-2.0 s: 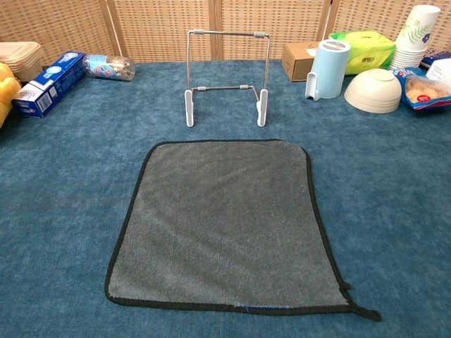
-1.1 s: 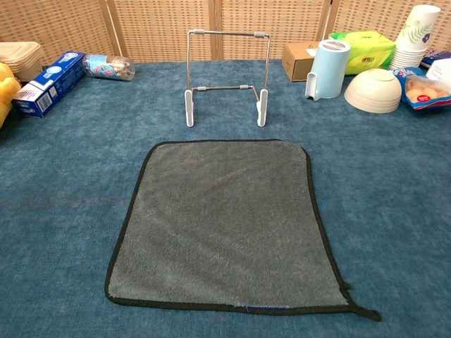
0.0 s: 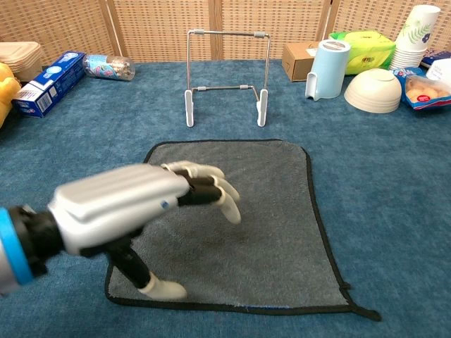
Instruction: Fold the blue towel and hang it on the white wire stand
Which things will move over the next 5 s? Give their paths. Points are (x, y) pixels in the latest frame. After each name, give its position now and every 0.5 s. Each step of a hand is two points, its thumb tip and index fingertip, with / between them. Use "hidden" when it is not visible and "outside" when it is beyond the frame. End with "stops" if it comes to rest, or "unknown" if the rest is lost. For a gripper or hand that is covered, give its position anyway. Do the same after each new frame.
blue and grey towel: (228, 227) (228, 227) (228, 227) (228, 226) (228, 224) (228, 222) (228, 220) (228, 214) (224, 202) (222, 190) (223, 181)
left robot hand: (185, 293)/(237, 222) (216, 318)/(262, 249) (223, 314)/(266, 248) (228, 306)/(269, 243) (232, 288)/(266, 234) (237, 273)/(256, 242) (238, 265)/(247, 249) (238, 244)/(240, 235) (230, 202)/(231, 195) (225, 173)/(226, 166) (232, 159)/(233, 152)

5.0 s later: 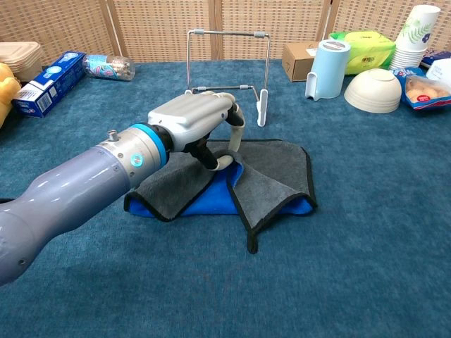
left robot hand: (232, 159)/(233, 152) (234, 152)/(234, 145) (238, 149)/(238, 142) (240, 151)/(258, 109) (222, 154)/(248, 97) (195, 168)/(224, 112) (167, 194)/(199, 139) (169, 190)/(197, 137) (180, 173)/(204, 120) (178, 154)/(195, 104) (170, 145)/(184, 94)

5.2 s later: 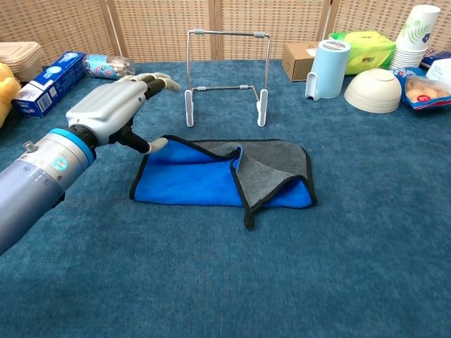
left robot hand: (167, 141)/(179, 90) (183, 158)/(201, 109) (184, 155)/(200, 109) (179, 145)/(193, 98) (166, 137)/(183, 85) (130, 129)/(151, 71) (47, 123)/(69, 60) outside outside outside outside
right robot hand: outside outside outside outside outside outside (430, 165)/(389, 87) (324, 197)/(274, 120) (276, 212)/(233, 144) (256, 214)/(217, 153) (252, 207)/(213, 148)

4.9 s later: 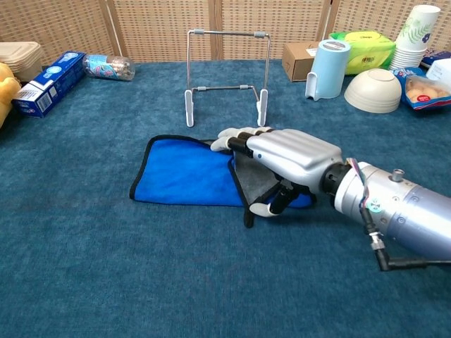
right robot hand: (250, 208)/(211, 149) (261, 204)/(221, 147) (263, 201)/(222, 146) (263, 185)/(226, 131) (271, 180)/(237, 123) (272, 181)/(240, 124) (291, 166)/(263, 109) (302, 161)/(278, 106) (302, 166)/(276, 113) (296, 177)/(266, 123) (291, 183)/(259, 129)

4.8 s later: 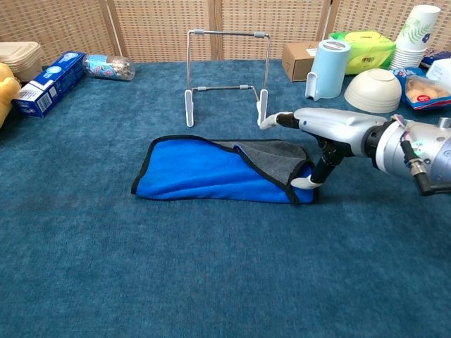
right robot hand: (292, 182)/(261, 127) (290, 184)/(256, 130) (283, 181)/(250, 131) (284, 167)/(256, 121) (296, 149)/(272, 103) (306, 134)/(285, 83) (342, 118)/(322, 58) (397, 116)/(375, 49) outside outside outside

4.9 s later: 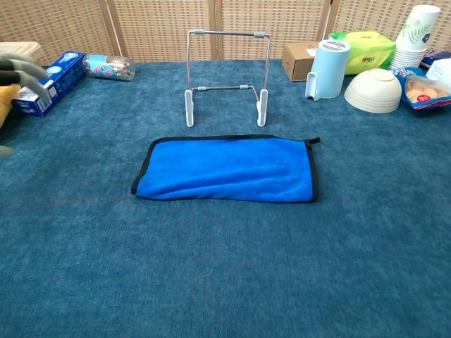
blue and grey towel: (228, 169) (228, 169) (228, 169) (228, 169) (228, 169) (228, 168) (229, 168) (228, 166) (225, 160) (217, 127) (212, 55)
left robot hand: (13, 151)/(49, 101) (101, 158)/(137, 113) (127, 169)/(163, 127) (141, 173)/(176, 131) (148, 171)/(182, 131) (154, 167)/(180, 139) (160, 163)/(176, 145) (161, 158)/(169, 144) (160, 142)/(161, 134) (159, 104)/(161, 96) outside

